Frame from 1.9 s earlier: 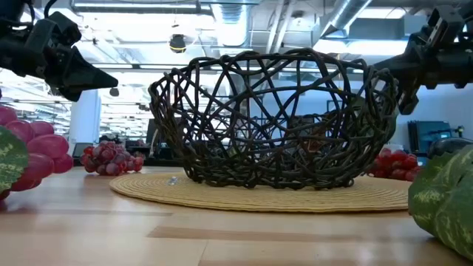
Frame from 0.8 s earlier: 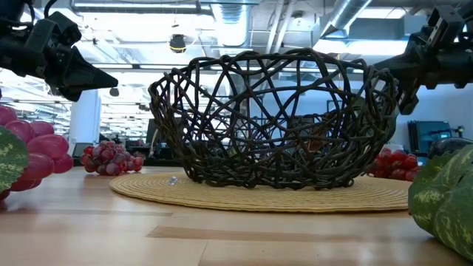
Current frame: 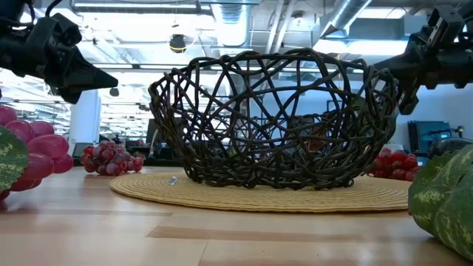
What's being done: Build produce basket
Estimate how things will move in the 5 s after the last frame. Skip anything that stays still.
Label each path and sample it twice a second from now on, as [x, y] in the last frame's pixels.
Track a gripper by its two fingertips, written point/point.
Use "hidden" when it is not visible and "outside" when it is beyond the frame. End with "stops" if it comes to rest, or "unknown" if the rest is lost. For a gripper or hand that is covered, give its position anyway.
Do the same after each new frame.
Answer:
dark red grape bunch: [111, 159] [111, 159] [111, 159] [111, 159] [111, 159] [111, 159] [111, 159] [116, 159] [112, 157] [122, 133] [199, 46]
robot's left gripper: [117, 86]/[117, 86] [120, 81]/[120, 81] [125, 60]/[125, 60] [123, 48]/[124, 47] [117, 61]/[133, 56] [98, 98]/[121, 102] [104, 129]/[123, 138] [98, 163]/[121, 167] [100, 173]/[118, 174] [112, 144]/[113, 145] [216, 33]/[217, 33]
robot's right gripper: [367, 72]/[366, 75] [367, 72]/[366, 75] [370, 37]/[368, 40] outside outside outside outside outside outside stops

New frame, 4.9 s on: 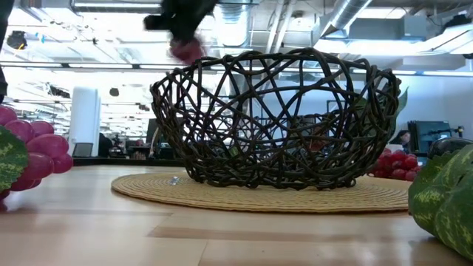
dark red grape bunch: [187, 49] [248, 34] [256, 109] [273, 151] stops
bright red grape bunch: [392, 165] [392, 165] [392, 165] [392, 165] [392, 165] [392, 165] [392, 165] [393, 166] [366, 125] [333, 73] [306, 44]
robot's left gripper: [191, 57]/[191, 57] [249, 43]/[249, 43] [252, 119]/[254, 118] [259, 108]/[271, 100] [245, 82]/[258, 72] [219, 49]/[228, 43] [196, 5]/outside outside stops
robot's right gripper: outside outside outside outside outside [419, 78]/[431, 88] [391, 124]/[405, 127] [384, 162]/[400, 163] [387, 155]/[388, 155] [334, 25]/[334, 25] [309, 42]/[309, 42]

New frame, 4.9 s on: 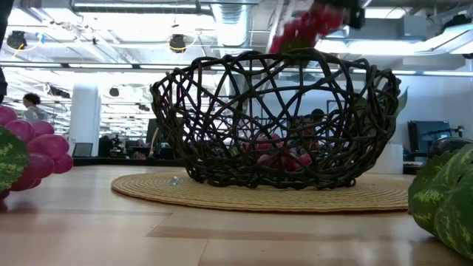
bright red grape bunch: [306, 31] [306, 95] [321, 144] [325, 147] stops
pink grape bunch with leaf: [24, 153] [24, 153] [24, 153] [24, 153] [24, 153] [24, 153] [35, 159] [62, 118] [114, 41] [182, 4] [196, 1]
robot's left gripper: outside outside outside [165, 18]/outside [22, 30]/[53, 16] outside outside/[2, 150] [19, 120]/[19, 120] outside outside outside
robot's right gripper: [310, 20]/[311, 20] [311, 111]/[311, 111] [297, 52]/[302, 67] outside outside outside outside outside outside outside outside

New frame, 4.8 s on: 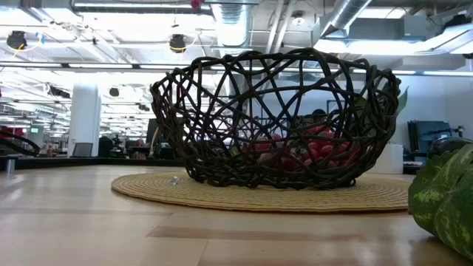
pink grape bunch with leaf: [196, 1] [196, 1] [195, 1] [196, 2] [200, 2] [201, 5] [248, 10] [292, 29] [279, 66] [289, 112] [298, 122]
robot's right gripper: outside outside outside outside outside outside [254, 1]/[254, 1] outside [286, 48]/[286, 48] [296, 100]/[296, 100] [306, 109]/[309, 112]

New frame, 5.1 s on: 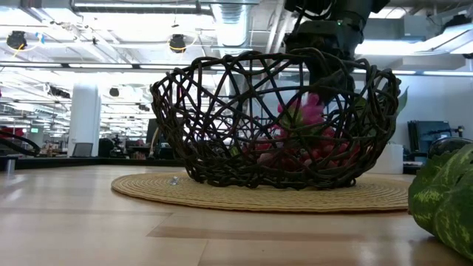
pink grape bunch with leaf: [299, 122] [293, 128] [290, 131] stops
large magenta grape bunch: hidden hidden hidden hidden hidden hidden hidden hidden hidden [304, 21] [302, 63]
robot's right gripper: [309, 111]/[312, 115] [298, 84]/[308, 99] [393, 27]/[405, 49] outside outside outside outside outside outside [288, 29]/[289, 31] [289, 73]/[289, 75]

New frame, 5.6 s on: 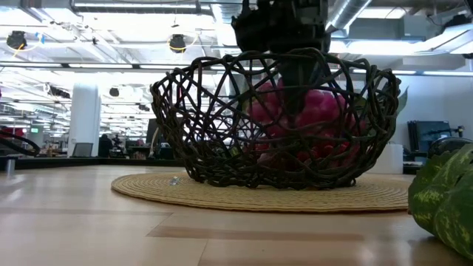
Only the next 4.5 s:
large magenta grape bunch: [299, 112] [294, 132] [290, 138] stops
robot's left gripper: outside outside outside [192, 27]/[194, 24] [213, 70]/[214, 68] [212, 116]/[211, 115] [216, 139]/[213, 140] [221, 143]/[218, 143] [221, 157]/[219, 157] [219, 158]/[218, 158]
robot's right gripper: [296, 112]/[297, 116] [298, 84]/[306, 101] outside/[313, 17] outside outside outside outside outside outside outside

